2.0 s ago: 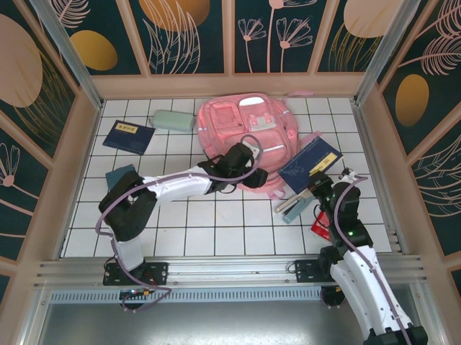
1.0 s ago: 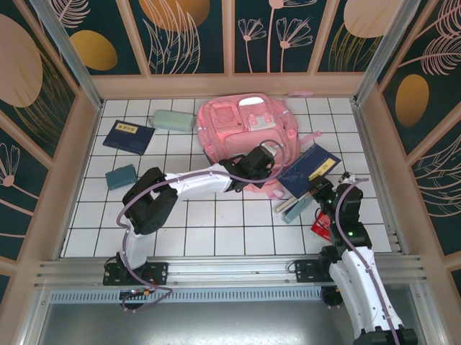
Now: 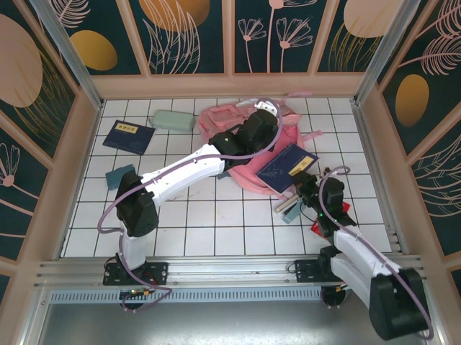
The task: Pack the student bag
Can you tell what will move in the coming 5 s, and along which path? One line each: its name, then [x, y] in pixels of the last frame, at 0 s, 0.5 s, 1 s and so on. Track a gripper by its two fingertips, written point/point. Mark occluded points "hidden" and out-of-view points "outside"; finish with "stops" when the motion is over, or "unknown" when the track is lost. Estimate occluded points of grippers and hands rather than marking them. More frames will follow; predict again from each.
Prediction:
navy book with yellow label: [129, 137] [129, 137] [129, 137] [129, 137] [129, 137] [129, 137] [129, 137] [129, 137] [130, 138] [140, 144] [166, 166]
robot's left gripper: [267, 125]/[267, 125] [267, 125]/[268, 125] [269, 129]/[269, 129] [269, 132]/[269, 132] [264, 138]/[267, 139] [227, 132]/[254, 137] [152, 128]/[176, 117] [131, 143]/[148, 127] [138, 136]/[153, 121] [147, 149]/[160, 131] [174, 171]/[188, 154]
robot's right gripper: [294, 173]/[294, 174] [275, 147]/[275, 148] [262, 130]/[262, 133] [262, 133]/[266, 149] [278, 153]/[287, 168] [287, 163]/[300, 176] [268, 164]/[284, 173] [259, 164]/[278, 172] [256, 167]/[275, 174] [254, 167]/[273, 175] [251, 168]/[269, 175]

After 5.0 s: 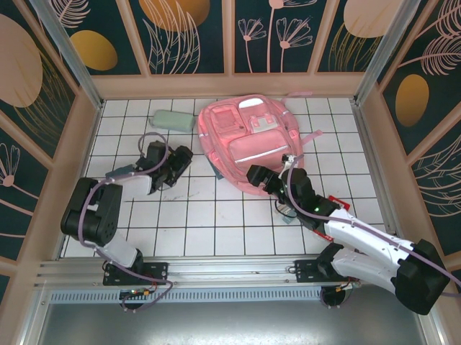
navy book with yellow label: [166, 166] [176, 183] [179, 190] [178, 190] [178, 190] [182, 189] [187, 187] [186, 182] [184, 181] [181, 182] [181, 178]
robot's left gripper: [175, 171]/[189, 155] [181, 201]/[196, 186] [163, 205]/[178, 191] [160, 207]/[175, 193] [162, 204]/[178, 191] [172, 200]/[183, 191] [176, 200]/[186, 192] [175, 191]/[185, 184] [173, 192]/[179, 185] [184, 192]/[189, 186] [184, 186]/[185, 185]
robot's right gripper: [251, 168]/[269, 175] [243, 174]/[260, 179] [206, 177]/[214, 176] [191, 178]/[197, 177] [192, 182]/[194, 181] [196, 178]/[198, 178] [198, 176]/[200, 176] [199, 175]/[201, 175] [199, 175]/[201, 175] [196, 179]/[198, 179] [195, 180]/[201, 180]

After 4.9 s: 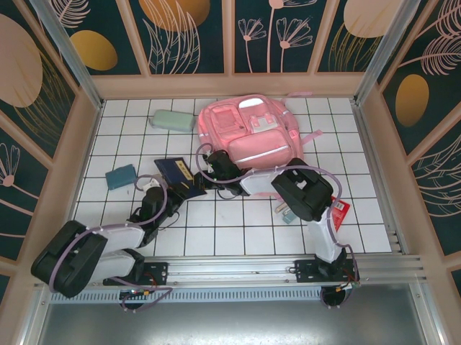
navy book with yellow label: [180, 179] [190, 169] [200, 167] [226, 161] [259, 153] [305, 162] [316, 169] [316, 170] [309, 170] [288, 165] [278, 157]
robot's left gripper: [185, 187]/[186, 185] [188, 178]/[189, 177] [202, 180]/[203, 180] [203, 178]/[206, 178] [204, 164]/[214, 162] [242, 162]/[251, 163] [266, 177]/[274, 181] [270, 179]/[270, 180] [266, 161]/[266, 161] [267, 138]/[267, 138] [269, 135]/[269, 135]
robot's right gripper: [195, 180]/[199, 180] [201, 168]/[212, 169] [209, 163]/[217, 164] [217, 161]/[217, 161] [263, 152]/[264, 152] [316, 164]/[317, 165] [323, 172]/[324, 173] [322, 173]/[323, 174] [318, 173]/[319, 174] [295, 166]/[296, 167] [284, 150]/[284, 151]

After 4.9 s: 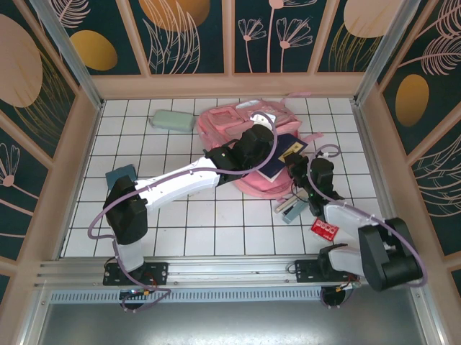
robot's left gripper: [268, 135]/[269, 135] [269, 135]/[270, 136] [269, 136]/[270, 136] [268, 140]/[269, 140] [266, 143]/[267, 143] [265, 145]/[265, 145] [262, 144]/[263, 145] [263, 145]/[263, 145] [262, 145]/[263, 145] [261, 145]/[262, 145] [258, 142]/[258, 142]
robot's right gripper: [286, 155]/[287, 156] [277, 139]/[277, 141] [264, 128]/[266, 139] [274, 139]/[281, 152] [292, 165]/[302, 174] [287, 194]/[293, 199] [289, 196]/[294, 200] [288, 194]/[294, 198] [294, 198]/[301, 201] [286, 193]/[294, 198] [292, 199]/[294, 199]

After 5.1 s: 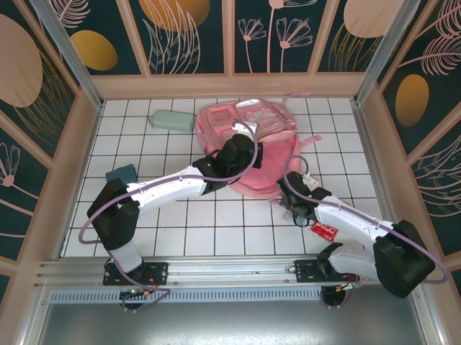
blue and beige stapler: [301, 207] [306, 201] [292, 175] [278, 160] [276, 155] [274, 150] [273, 147] [274, 143] stops
robot's left gripper: [258, 142]/[258, 142] [258, 142]/[258, 142] [258, 140]/[258, 140] [256, 133]/[257, 133] [256, 133]/[257, 133] [255, 133]/[256, 133] [258, 135]/[259, 135] [267, 127]/[268, 127] [271, 120]/[271, 120] [268, 120]/[269, 120] [267, 122]/[267, 122]
robot's right gripper: [294, 200]/[295, 201] [300, 194]/[301, 195] [284, 166]/[285, 167] [275, 155]/[275, 155] [273, 141]/[273, 141] [265, 139]/[273, 147] [267, 159]/[277, 166] [243, 192]/[255, 191] [216, 189]/[231, 185] [218, 170]/[221, 169] [215, 173]/[217, 172]

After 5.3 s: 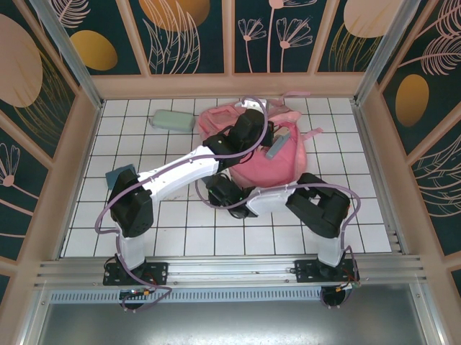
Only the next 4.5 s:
small teal notebook: [215, 180] [213, 189] [211, 195] [210, 196] [207, 199] [208, 200] [207, 201] [210, 200] [220, 193] [256, 171]
robot's left gripper: [266, 122]/[267, 122] [262, 124]/[263, 124] [257, 122]/[257, 122] stops
robot's right gripper: [214, 190]/[216, 189] [215, 208]/[224, 205] [216, 203]/[237, 191] [215, 208]/[234, 194] [213, 212]/[232, 197] [216, 217]/[234, 202] [214, 222]/[232, 205] [213, 220]/[229, 205] [221, 213]/[240, 199] [253, 189]/[276, 184]

